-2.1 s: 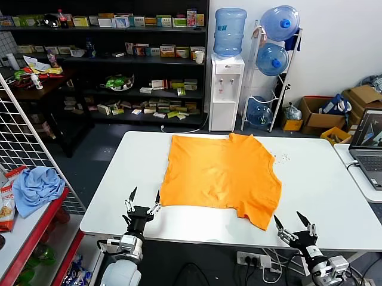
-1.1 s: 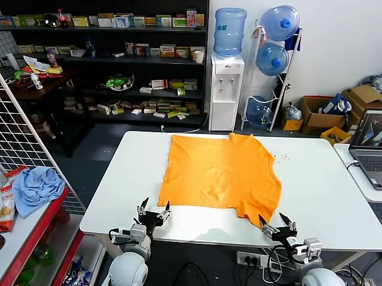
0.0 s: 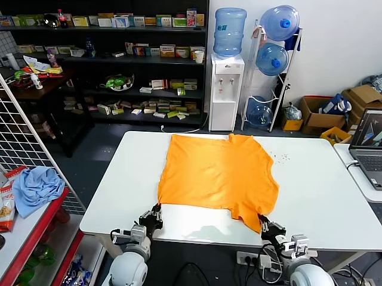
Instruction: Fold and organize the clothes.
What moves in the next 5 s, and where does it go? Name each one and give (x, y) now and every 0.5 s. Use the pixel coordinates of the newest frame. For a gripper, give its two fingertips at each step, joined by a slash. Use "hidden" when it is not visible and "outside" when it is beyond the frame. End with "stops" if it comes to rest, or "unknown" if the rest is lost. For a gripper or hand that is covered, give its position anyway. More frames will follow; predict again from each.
orange T-shirt: (220, 176) (221, 183) (223, 193) (222, 194) (220, 188) (219, 183) (220, 184) (220, 184) (221, 185) (223, 186) (225, 188)
robot's left gripper: (158, 203)/(160, 203) (153, 203)/(154, 203) (146, 215)/(147, 216) (148, 208)/(150, 208) (154, 195)/(155, 196) (156, 186)/(158, 187) (146, 190)/(159, 194) (143, 196)/(163, 202) (149, 200)/(162, 203) (156, 203)/(158, 203) (157, 200)/(160, 201)
robot's right gripper: (261, 216)/(259, 216) (272, 222)/(270, 223) (280, 236)/(278, 237) (280, 213)/(278, 214) (276, 194)/(274, 195) (276, 189)/(270, 190) (289, 199)/(270, 203) (296, 211)/(276, 215) (290, 219)/(283, 220) (290, 222)/(288, 222) (291, 224)/(289, 224)

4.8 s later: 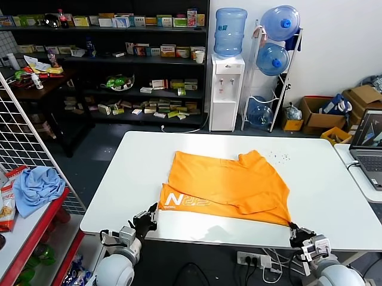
orange T-shirt: (225, 188) (226, 188) (226, 188) (221, 191) (222, 198) stops
robot's left gripper: (156, 203)/(157, 203) (157, 201)/(168, 204) (157, 206)/(166, 208) (157, 208)/(159, 208) (157, 223)/(159, 224) (150, 215)/(162, 218) (145, 194)/(167, 200) (154, 174)/(174, 178) (159, 161)/(177, 162) (158, 165)/(175, 166) (164, 169)/(171, 170)
robot's right gripper: (291, 224)/(290, 224) (291, 224)/(290, 224) (291, 223)/(290, 224) (292, 224)/(290, 224) (293, 229)/(291, 230) (303, 225)/(289, 229) (304, 199)/(280, 204) (294, 175)/(274, 177) (280, 163)/(262, 164) (267, 166)/(252, 167) (259, 170)/(253, 170)

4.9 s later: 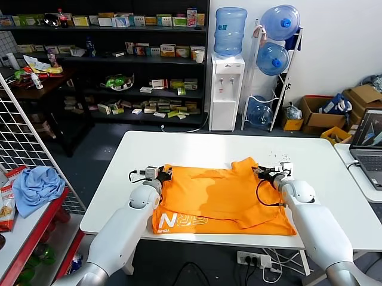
orange T-shirt: (222, 199) (219, 200) (216, 201) (215, 207) (216, 213) (217, 213) (217, 213) (213, 212) (192, 208) (172, 203) (167, 201)
robot's left gripper: (163, 168)/(172, 169) (167, 172)/(168, 172) (160, 170)/(162, 170) (153, 178)/(155, 179) (158, 203)/(159, 203) (147, 205)/(159, 207) (143, 213)/(165, 214) (152, 217)/(163, 217) (153, 213)/(155, 213) (118, 193)/(119, 193) (114, 181)/(115, 181)
robot's right gripper: (260, 169)/(253, 169) (258, 170)/(257, 170) (263, 167)/(261, 168) (271, 187)/(270, 187) (274, 211)/(272, 212) (278, 215)/(264, 219) (281, 217)/(259, 223) (281, 216)/(258, 223) (281, 215)/(258, 221) (282, 205)/(260, 211) (287, 197)/(264, 203)

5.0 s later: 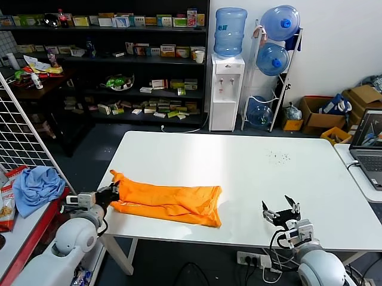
orange T-shirt: (167, 201) (182, 203) (188, 204) (189, 206) (189, 206) (189, 206) (189, 206) (190, 206) (184, 205) (155, 200) (98, 186)
robot's left gripper: (114, 181)/(115, 181) (163, 186)/(165, 187) (199, 193)/(200, 193) (207, 190)/(220, 190) (177, 190)/(198, 191) (151, 194)/(170, 194) (153, 197)/(171, 197) (161, 200)/(172, 200) (166, 198)/(167, 198) (138, 193)/(140, 193) (78, 175)/(80, 175)
robot's right gripper: (287, 197)/(264, 203) (292, 193)/(268, 198) (292, 193)/(268, 197) (292, 191)/(268, 196) (290, 194)/(267, 199) (291, 198)/(268, 203) (292, 197)/(269, 202) (292, 196)/(269, 200) (292, 195)/(269, 200) (289, 193)/(266, 198) (286, 191)/(263, 196)

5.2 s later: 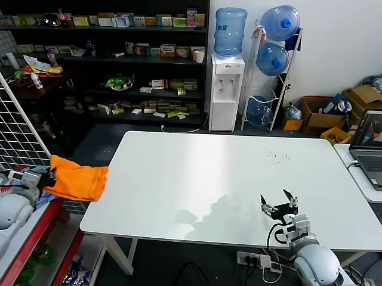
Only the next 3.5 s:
orange T-shirt: (76, 181) (67, 180) (96, 185) (126, 184) (163, 185) (184, 184) (188, 186) (190, 187)
robot's left gripper: (58, 168)/(60, 169) (49, 161)/(51, 162) (97, 170)/(99, 170) (142, 177)/(144, 178) (187, 180)/(189, 180) (211, 176)/(217, 176) (183, 169)/(202, 170) (134, 181)/(156, 185)
robot's right gripper: (285, 191)/(262, 196) (283, 193)/(261, 198) (285, 196)/(262, 201) (288, 196)/(265, 201) (293, 196)/(269, 201) (297, 194)/(273, 199) (295, 193)/(271, 197) (293, 187)/(269, 191)

